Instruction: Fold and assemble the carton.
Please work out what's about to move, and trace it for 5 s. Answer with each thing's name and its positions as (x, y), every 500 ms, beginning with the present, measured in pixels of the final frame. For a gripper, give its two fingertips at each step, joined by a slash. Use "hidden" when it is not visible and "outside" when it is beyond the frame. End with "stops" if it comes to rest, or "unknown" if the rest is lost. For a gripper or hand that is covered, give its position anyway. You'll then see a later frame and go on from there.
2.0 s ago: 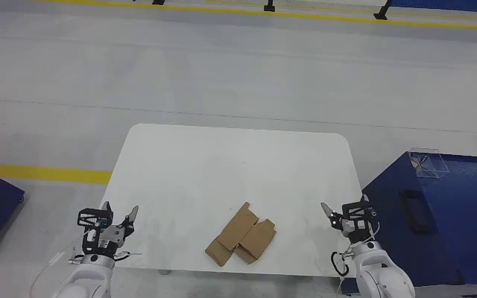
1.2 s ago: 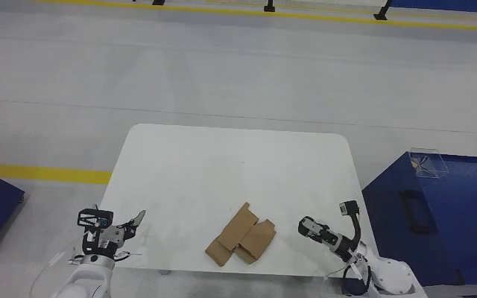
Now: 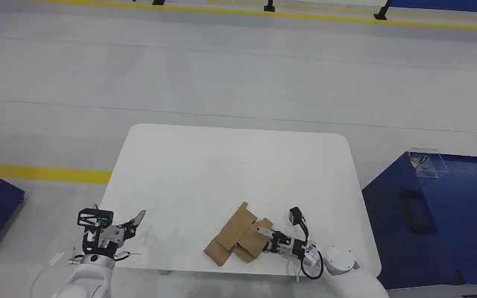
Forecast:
brown cardboard carton: (238, 235) (236, 231) (236, 181) (224, 188) (217, 191) (243, 177) (287, 154) (306, 144) (290, 156) (286, 155) (301, 135)
robot's right gripper: (259, 229)/(261, 244) (253, 226)/(253, 227) (255, 182)/(255, 182) (237, 194)/(237, 194) (237, 194)/(237, 193) (240, 192)/(240, 192) (325, 156)/(324, 157) (291, 152)/(291, 152) (315, 168)/(314, 168) (291, 182)/(291, 182) (309, 169)/(309, 168)

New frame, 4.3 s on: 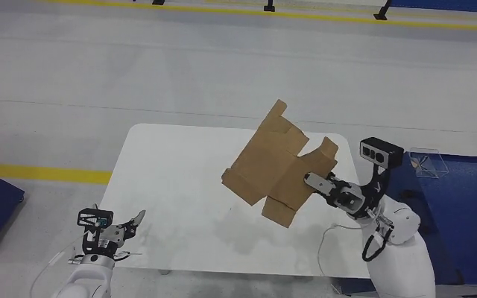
brown cardboard carton: (279, 163) (295, 143) (311, 122) (326, 102) (295, 158) (346, 131) (358, 137) (353, 132) (349, 126) (331, 131) (292, 152)
robot's right gripper: (304, 175)/(303, 175) (291, 182)/(291, 182) (356, 143)/(357, 142) (347, 129)/(347, 129) (294, 195)/(294, 195) (395, 159)/(396, 158) (349, 176)/(349, 175) (304, 189)/(304, 189) (321, 178)/(320, 178) (382, 134)/(381, 134) (280, 183)/(280, 184)

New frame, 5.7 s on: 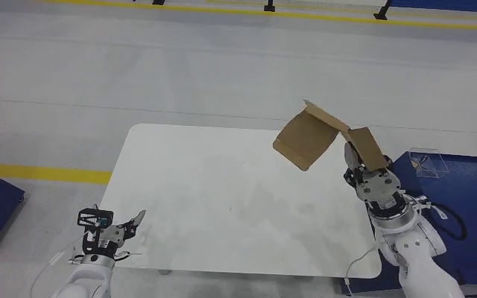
brown cardboard carton: (329, 137) (285, 177) (272, 188) (252, 208) (226, 233) (216, 239) (212, 240) (214, 225) (220, 196) (224, 182) (228, 177)
robot's left gripper: (97, 207)/(146, 212) (97, 207)/(146, 212) (97, 207)/(146, 212) (136, 205)/(167, 203) (182, 223)/(181, 220) (197, 239)/(198, 236) (202, 238)/(202, 238) (202, 238)/(202, 238) (200, 188)/(199, 188) (213, 187)/(213, 187) (214, 185)/(214, 185)
robot's right gripper: (349, 141)/(348, 141) (301, 185)/(300, 185) (292, 190)/(292, 190) (274, 204)/(274, 204) (240, 234)/(240, 234) (230, 237)/(230, 237) (232, 233)/(229, 234) (253, 221)/(232, 221) (289, 201)/(268, 185) (249, 220)/(242, 198) (234, 207)/(233, 205)

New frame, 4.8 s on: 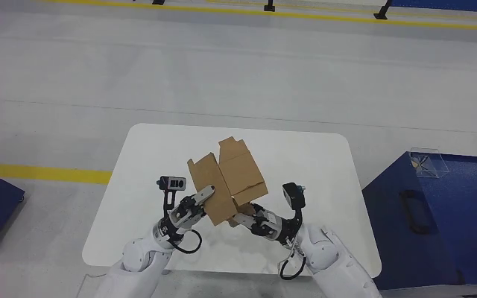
brown cardboard carton: (227, 182) (229, 171) (252, 173) (257, 176) (235, 211) (228, 230) (232, 229) (244, 218) (248, 214) (245, 219) (242, 221)
robot's left gripper: (215, 186)/(214, 186) (215, 182)/(209, 182) (192, 180)/(151, 177) (194, 183)/(155, 181) (182, 170)/(162, 175) (223, 190)/(225, 206) (228, 197)/(225, 206) (215, 188)/(222, 209) (198, 194)/(222, 218) (200, 198)/(226, 218) (206, 201)/(230, 217)
robot's right gripper: (234, 217)/(232, 202) (238, 201)/(238, 200) (267, 187)/(267, 187) (267, 187)/(267, 187) (244, 222)/(244, 221) (243, 242)/(243, 242) (248, 234)/(248, 234) (257, 223)/(257, 222) (260, 221)/(260, 220) (256, 226)/(256, 226) (255, 228)/(255, 228)

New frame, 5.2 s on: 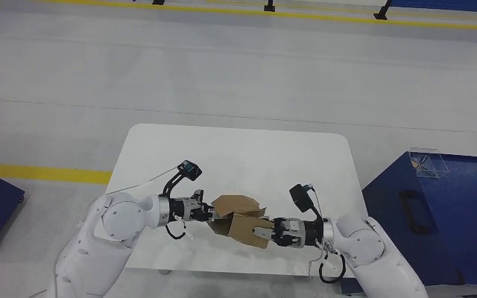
brown cardboard carton: (240, 221) (246, 221) (240, 222) (235, 223) (231, 222) (230, 222) (237, 217) (248, 196) (253, 184) (258, 178) (262, 176)
robot's left gripper: (205, 199)/(229, 214) (207, 204)/(232, 221) (216, 204)/(235, 218) (229, 211)/(233, 215) (230, 209)/(230, 210) (232, 206)/(232, 206) (236, 208)/(236, 208) (256, 203)/(256, 202) (256, 202)/(256, 202) (267, 194)/(267, 193) (271, 193)/(271, 192)
robot's right gripper: (252, 230)/(252, 230) (254, 228)/(254, 227) (252, 235)/(252, 235) (252, 235)/(252, 234) (286, 215)/(279, 197) (309, 214)/(290, 191) (312, 207)/(294, 188) (340, 200)/(315, 182) (339, 199)/(315, 182) (347, 192)/(326, 176) (340, 180)/(335, 166)

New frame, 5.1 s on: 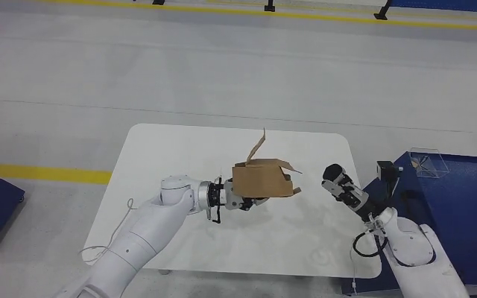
brown cardboard carton: (263, 176) (264, 177) (266, 179) (267, 181) (268, 181) (267, 180) (265, 181) (263, 182) (261, 180) (267, 182) (271, 187)
robot's left gripper: (272, 193)/(272, 192) (276, 196)/(275, 195) (274, 195)/(274, 194) (274, 197)/(274, 197) (276, 198)/(276, 198) (276, 196)/(276, 195) (274, 196)/(274, 196) (274, 200)/(274, 199) (273, 196)/(273, 195) (274, 195)/(274, 194) (278, 205)/(278, 205)
robot's right gripper: (324, 183)/(327, 168) (301, 184)/(312, 171) (298, 185)/(303, 177) (302, 182)/(305, 176) (296, 183)/(302, 177) (277, 196)/(286, 189) (294, 183)/(300, 179) (293, 188)/(297, 181) (293, 186)/(298, 179) (298, 179)/(303, 178) (293, 183)/(302, 181)

